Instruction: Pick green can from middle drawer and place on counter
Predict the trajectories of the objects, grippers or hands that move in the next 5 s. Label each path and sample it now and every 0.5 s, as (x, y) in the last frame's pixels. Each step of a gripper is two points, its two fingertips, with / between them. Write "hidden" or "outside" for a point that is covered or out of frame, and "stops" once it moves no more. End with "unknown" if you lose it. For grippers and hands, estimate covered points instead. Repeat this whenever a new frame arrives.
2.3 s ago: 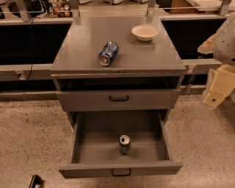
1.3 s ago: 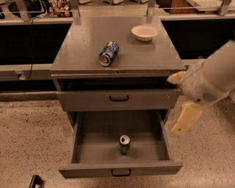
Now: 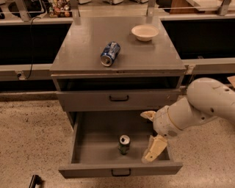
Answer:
green can: (124, 145) (124, 145) (124, 145) (124, 145) (124, 145) (124, 145) (124, 144) (124, 143) (124, 142) (135, 134) (145, 127)
robot gripper: (144, 162)/(141, 115) (139, 157)/(139, 114) (134, 153)/(138, 113) (129, 151)/(136, 114) (126, 155)/(132, 120) (124, 155)/(133, 122) (123, 152)/(131, 124) (121, 148)/(128, 128) (120, 144)/(124, 131) (131, 137)/(135, 123) (142, 130)/(145, 114)

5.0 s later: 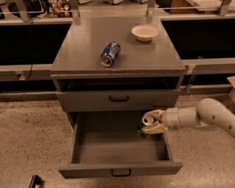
green can: (145, 127) (157, 111) (169, 96) (172, 89) (170, 82) (166, 65) (162, 51) (161, 43) (160, 45) (158, 49) (158, 48)
robot gripper: (142, 130)/(145, 114) (156, 114)/(157, 98) (169, 99)/(168, 82) (172, 92)/(171, 74) (170, 84)/(169, 66) (166, 65)/(166, 49) (161, 48)/(164, 36) (159, 40)/(162, 29) (156, 41)/(160, 31) (155, 44)/(161, 33) (160, 42)/(169, 26)

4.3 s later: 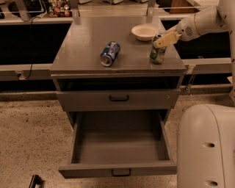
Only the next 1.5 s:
robot gripper: (154, 45)/(158, 36) (159, 43)/(166, 28) (163, 40)/(174, 21) (166, 39)/(179, 16)

